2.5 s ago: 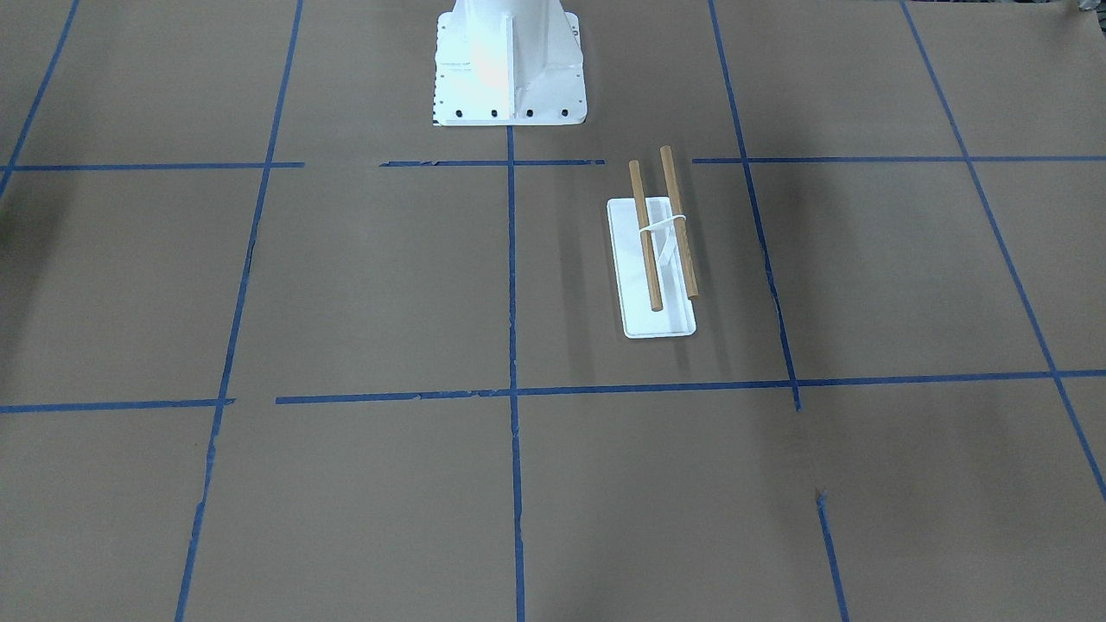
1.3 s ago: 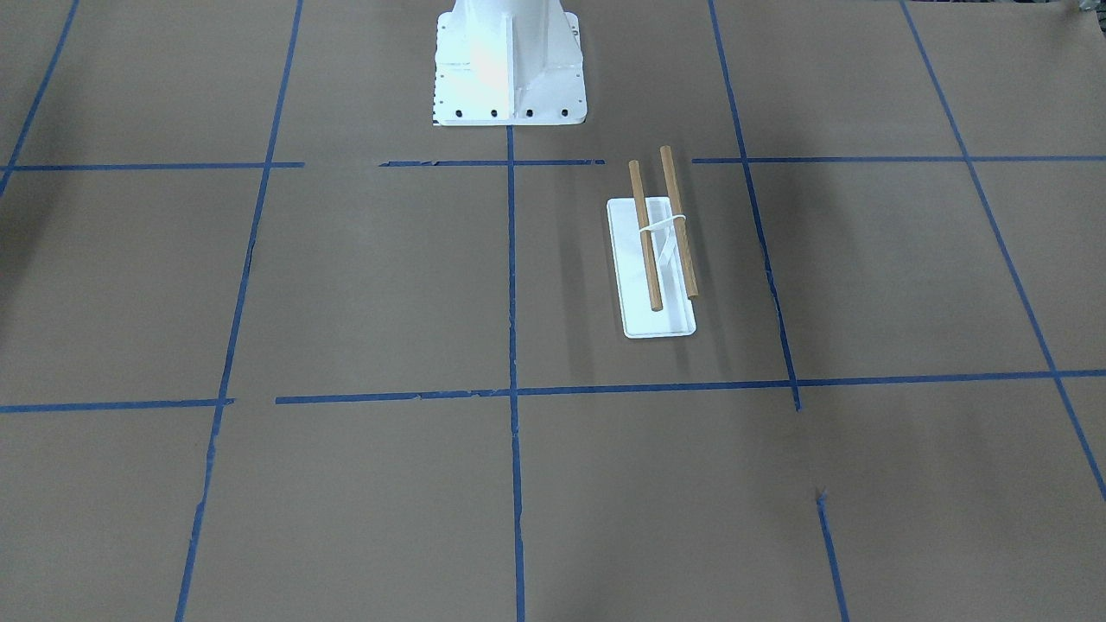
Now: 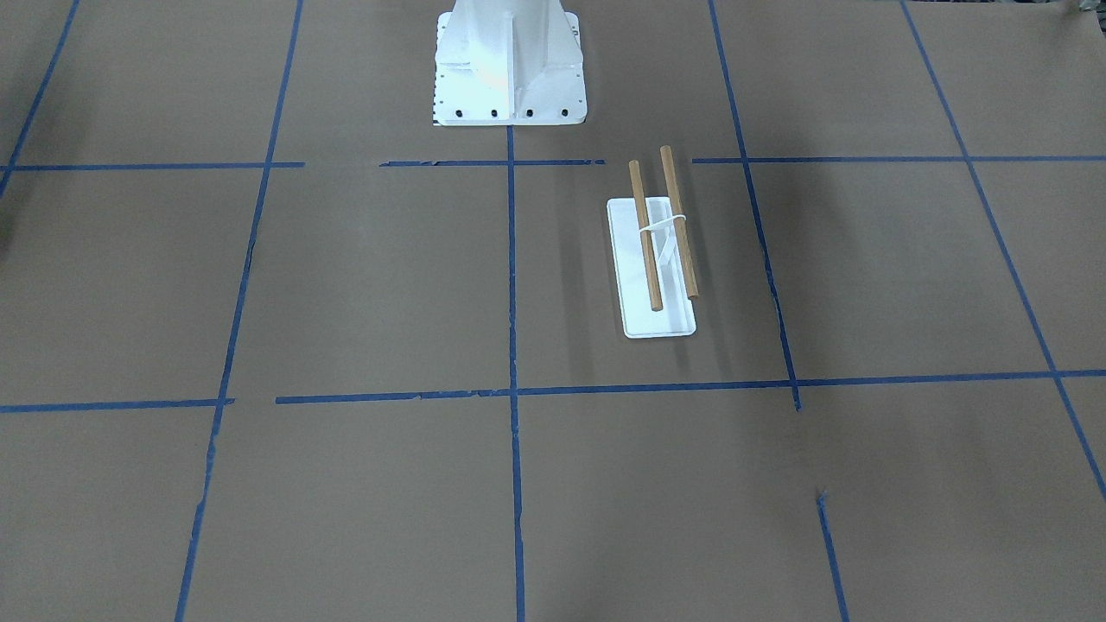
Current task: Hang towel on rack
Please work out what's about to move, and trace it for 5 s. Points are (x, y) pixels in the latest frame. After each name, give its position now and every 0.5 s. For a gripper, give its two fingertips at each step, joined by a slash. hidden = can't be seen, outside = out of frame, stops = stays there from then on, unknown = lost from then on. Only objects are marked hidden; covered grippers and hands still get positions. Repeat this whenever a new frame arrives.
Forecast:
purple towel: hidden hidden hidden hidden hidden hidden (271, 265) (377, 214) (424, 176) (463, 148) (489, 133)
robot's left gripper: outside outside outside outside outside/(1075, 273) (1015, 295)/(950, 286) (853, 281)/(806, 274) (773, 255)/(738, 260) (690, 220)/(656, 227) (622, 190)/(582, 198) (592, 185)/(550, 192)
robot's right gripper: outside outside outside outside outside (44, 242)/(38, 246) (262, 240)/(256, 243) (355, 148)/(351, 153) (410, 96)/(406, 103) (453, 79)/(449, 86) (488, 55)/(483, 62)

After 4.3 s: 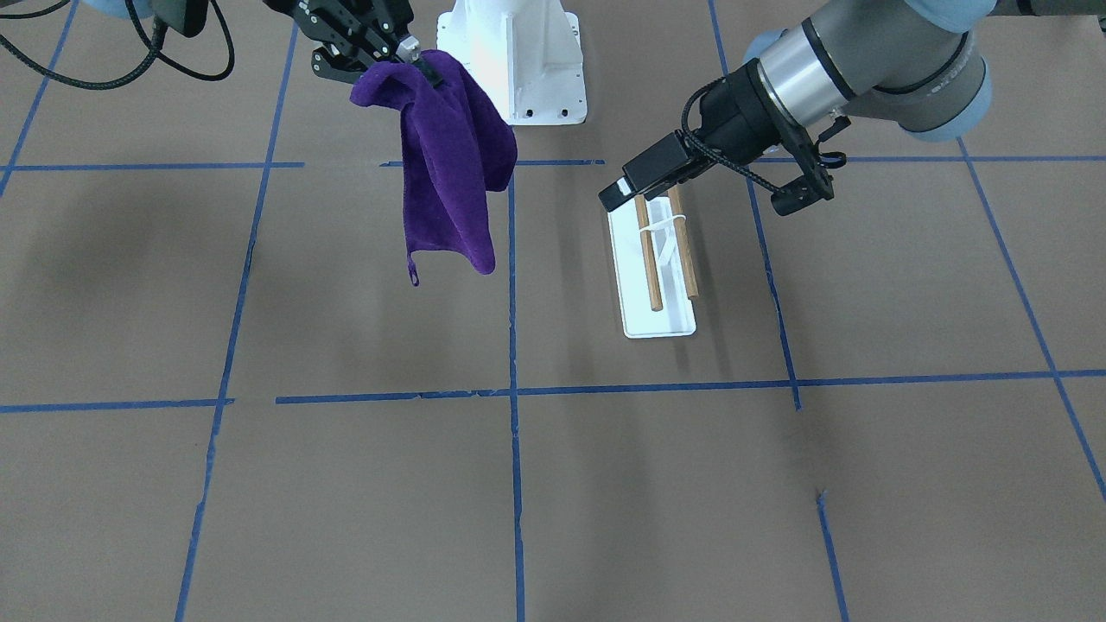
purple towel: (449, 155) (483, 138) (498, 125) (502, 121) (502, 118) (502, 115) (503, 115) (513, 134) (539, 161) (562, 181) (580, 188)
robot's left gripper: (638, 196)/(601, 204) (602, 187)/(561, 193) (573, 186)/(529, 193) (549, 175)/(503, 180) (532, 168)/(487, 172) (511, 171)/(496, 172) (505, 166)/(504, 166) (507, 165)/(505, 165) (510, 167)/(509, 167) (538, 142)/(537, 142) (562, 132)/(560, 131)
robot's right gripper: (434, 88)/(430, 95) (479, 63)/(474, 70) (496, 48)/(492, 56) (502, 43)/(497, 51) (503, 41)/(498, 49) (503, 38)/(498, 46) (509, 16)/(489, 52) outside/(443, 49) outside/(335, 49) (180, 82)/(134, 144) (40, 193)/outside

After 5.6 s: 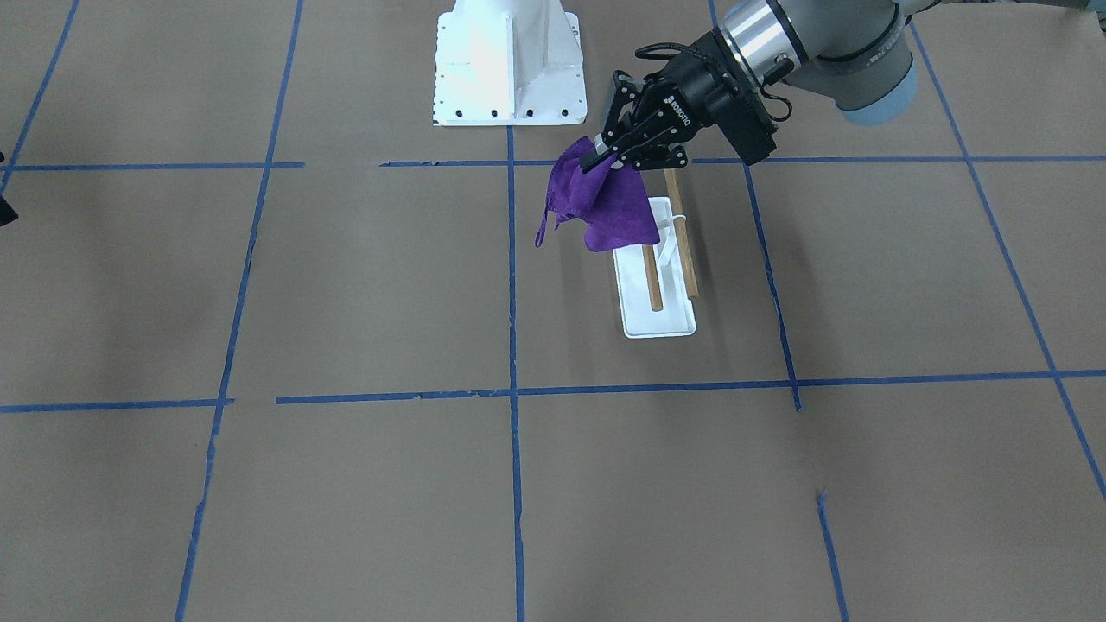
purple towel: (601, 197) (617, 202) (633, 207) (647, 204) (659, 200) (660, 200) (664, 202) (668, 205) (671, 208) (672, 213) (665, 215)
robot's left gripper: (579, 171)/(578, 169) (592, 193)/(591, 192) (639, 190)/(638, 189) (680, 194)/(679, 193) (701, 194)/(699, 193) (705, 201)/(704, 200) (713, 212)/(712, 211) (722, 224)/(720, 223) (737, 232)/(711, 215) (773, 239)/(729, 212) (856, 257)/(803, 234)

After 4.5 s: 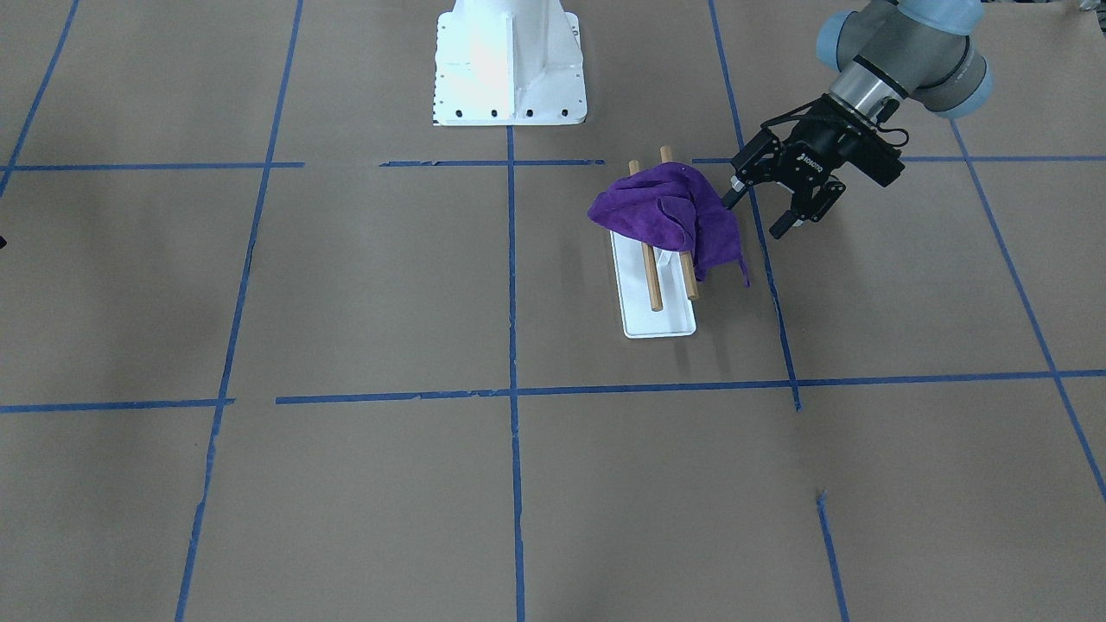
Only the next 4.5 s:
robot's left gripper: (769, 238)/(724, 210) (847, 255)/(795, 232) (966, 272)/(901, 253) outside/(1059, 270) outside outside outside outside outside outside

